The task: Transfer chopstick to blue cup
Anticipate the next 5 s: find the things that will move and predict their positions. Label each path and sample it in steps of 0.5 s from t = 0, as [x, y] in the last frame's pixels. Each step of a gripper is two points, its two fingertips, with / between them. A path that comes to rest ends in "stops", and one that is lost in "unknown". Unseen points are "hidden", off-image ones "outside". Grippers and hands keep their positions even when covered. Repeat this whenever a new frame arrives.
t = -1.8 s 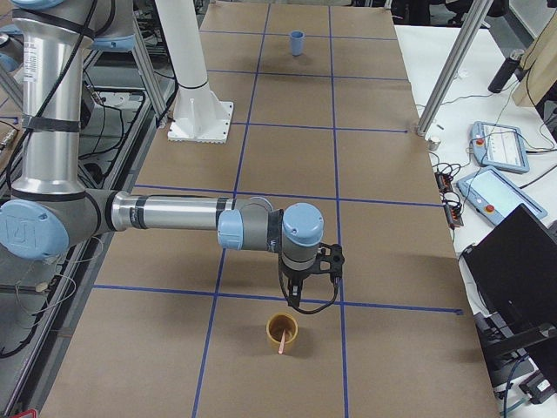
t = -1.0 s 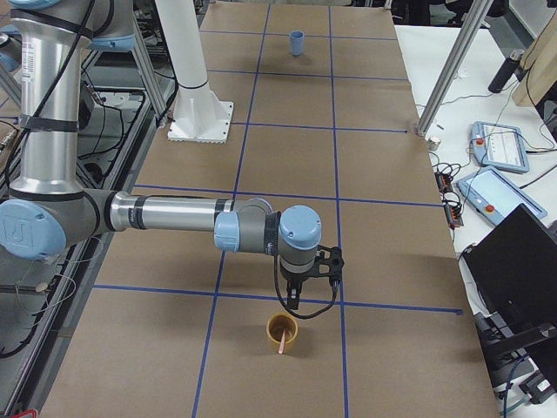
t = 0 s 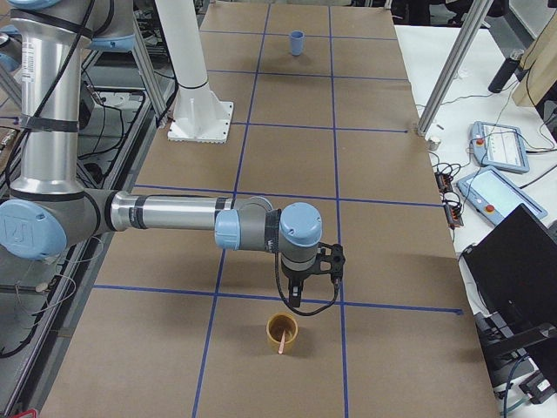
blue cup: [297, 43] [297, 43] [297, 43] [297, 43] [297, 43] [297, 43] [302, 44] [316, 49] [326, 67] [327, 100] [323, 110]
robot's left gripper: outside [317, 5]/[316, 11] [306, 20]/[306, 25] [301, 29]/[300, 34] [300, 35]/[298, 41] [298, 41]/[296, 45] [300, 41]/[300, 42] [318, 34]/[318, 34] [324, 63]/[324, 64] [327, 98]/[328, 98] [322, 107]/[323, 108]

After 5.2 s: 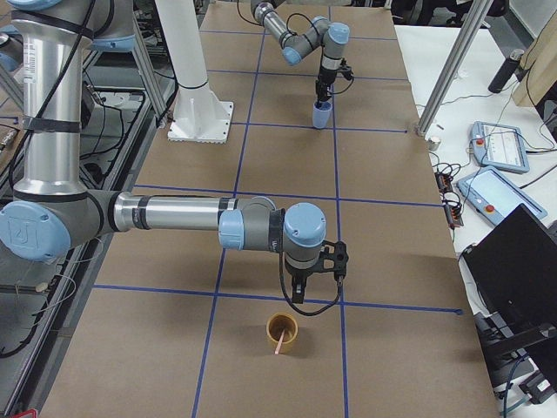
yellow-brown cup: [282, 333] [282, 333] [282, 333] [282, 333] [282, 333] [282, 333] [282, 333] [282, 333] [286, 333] [291, 335] [297, 336]
robot's left gripper: [322, 110]/[322, 110] [321, 109]/[324, 112] [328, 88]/[335, 95] [327, 78]/[334, 85] [325, 75]/[332, 81] [323, 73]/[330, 78] [323, 72]/[329, 78] [322, 71]/[328, 77] [322, 71]/[328, 77] stops
robot's right gripper: [300, 264]/[298, 296] [302, 263]/[300, 295] [303, 266]/[302, 299] [290, 294]/[303, 325] [279, 327]/[303, 353] [274, 334]/[299, 360] [270, 340]/[292, 364] [267, 345]/[286, 367] [266, 351]/[278, 365] [271, 356]/[273, 359] [273, 339]/[276, 342]

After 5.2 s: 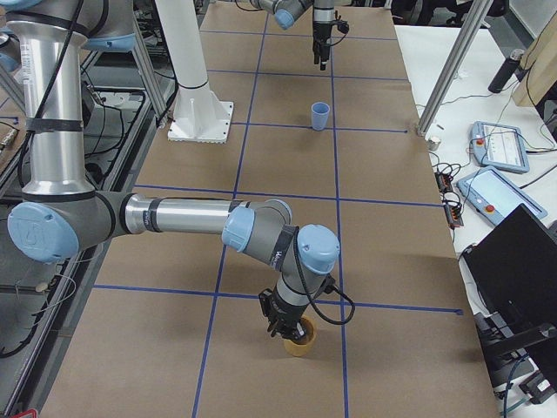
pink chopstick: hidden hidden hidden hidden hidden [373, 130] [348, 102] [327, 86] [317, 84] [313, 88] [311, 93]
robot's left gripper: [319, 69]/[324, 74] [318, 68]/[324, 73] [317, 67]/[323, 72] [319, 61]/[324, 65] [328, 43]/[332, 48] [334, 25]/[337, 30] [333, 13]/[334, 19] stops
robot's right gripper: [272, 331]/[274, 334] [263, 345]/[266, 348] [301, 320]/[304, 324] [342, 241]/[344, 244] [357, 170]/[358, 173] [353, 119]/[353, 122] [330, 87]/[330, 89] [307, 74]/[307, 75] [298, 67]/[297, 69] [297, 73]/[296, 75] [296, 81]/[295, 82]

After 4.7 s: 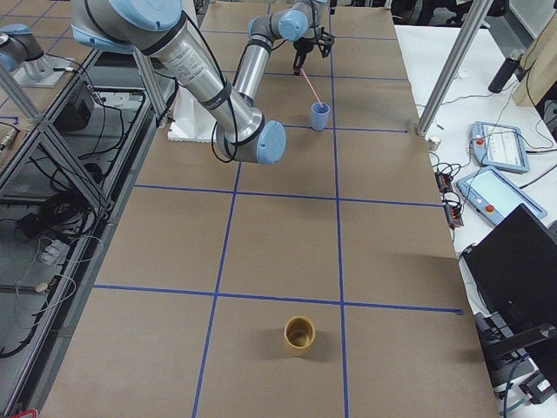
pink chopstick: [312, 89] [311, 95] [311, 99] stops
robot's left gripper: [331, 13]/[332, 19] [331, 13]/[332, 20] [331, 13]/[332, 20] [331, 13]/[332, 20] [331, 13]/[332, 20] [330, 14]/[331, 21] [329, 14]/[330, 22] [328, 14]/[329, 21] [328, 2]/[326, 9] outside/[322, 2] outside/[318, 2]
robot's right gripper: [297, 75]/[296, 77] [295, 83]/[295, 84] [296, 88]/[296, 89] [299, 86]/[297, 91] [314, 77]/[309, 93] [323, 89]/[319, 109] [338, 116]/[331, 139] [341, 188]/[339, 215] [322, 246]/[323, 275] [304, 277]/[310, 309] [298, 276]/[301, 308]

